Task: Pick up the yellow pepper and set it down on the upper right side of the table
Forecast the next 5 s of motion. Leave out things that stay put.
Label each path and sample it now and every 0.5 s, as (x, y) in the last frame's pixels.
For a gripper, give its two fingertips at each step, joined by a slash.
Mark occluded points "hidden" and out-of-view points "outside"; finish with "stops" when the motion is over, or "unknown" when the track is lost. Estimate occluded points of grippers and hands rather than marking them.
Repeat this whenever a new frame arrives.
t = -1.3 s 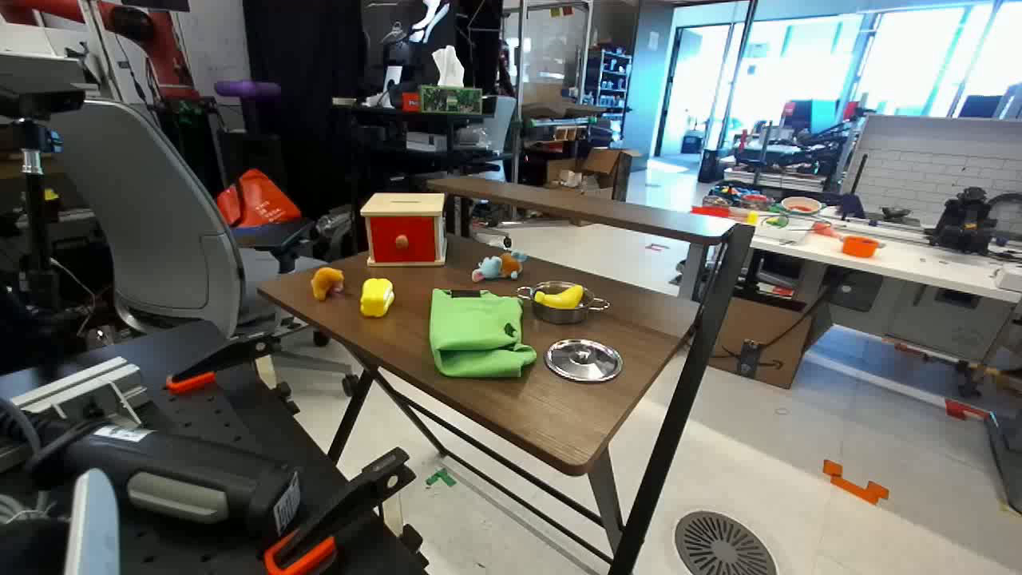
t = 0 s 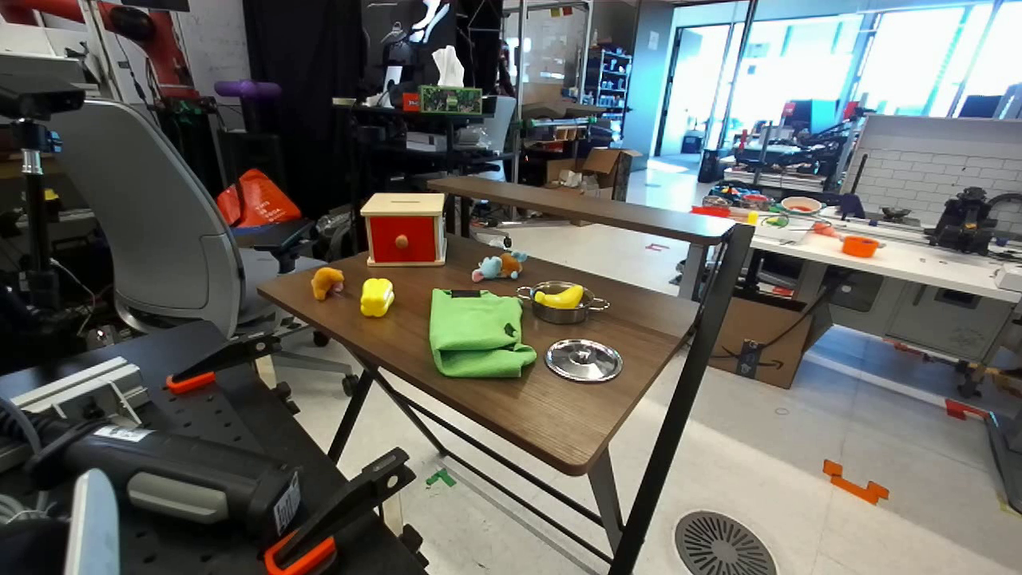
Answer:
yellow toy pepper: (377, 297) (377, 297) (377, 297) (377, 297) (377, 297) (378, 297) (379, 297) (381, 297) (408, 279) (458, 244) (508, 216)
gripper: outside outside outside (399, 123)/(344, 130) (401, 222)/(344, 218) (385, 270)/(328, 265) (399, 293)/(343, 291) (400, 300)/(359, 299) (399, 297)/(374, 296) (447, 252)/(422, 252) (521, 221)/(496, 219)

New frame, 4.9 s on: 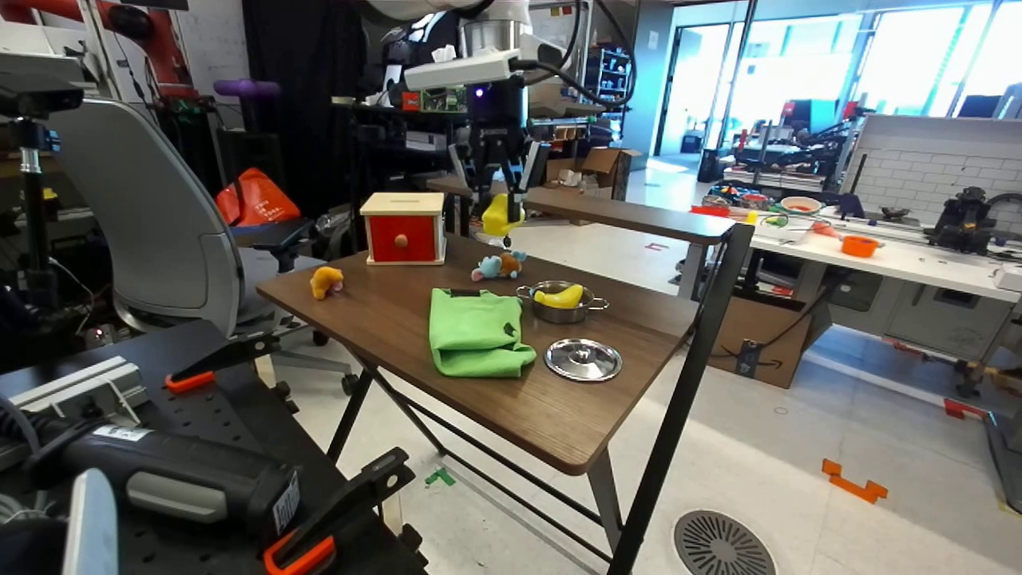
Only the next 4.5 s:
yellow toy pepper: (501, 214) (552, 232) (604, 249) (618, 285) (629, 321) (628, 329) (626, 338) stops
gripper: (512, 222)/(487, 220) (563, 236)/(538, 232) (612, 259)/(588, 254) (637, 305)/(614, 298) (636, 331)/(615, 323) (631, 345)/(609, 336) (646, 337)/(602, 322) (661, 267)/(617, 256) (633, 185)/(586, 179) (558, 178)/(506, 173)

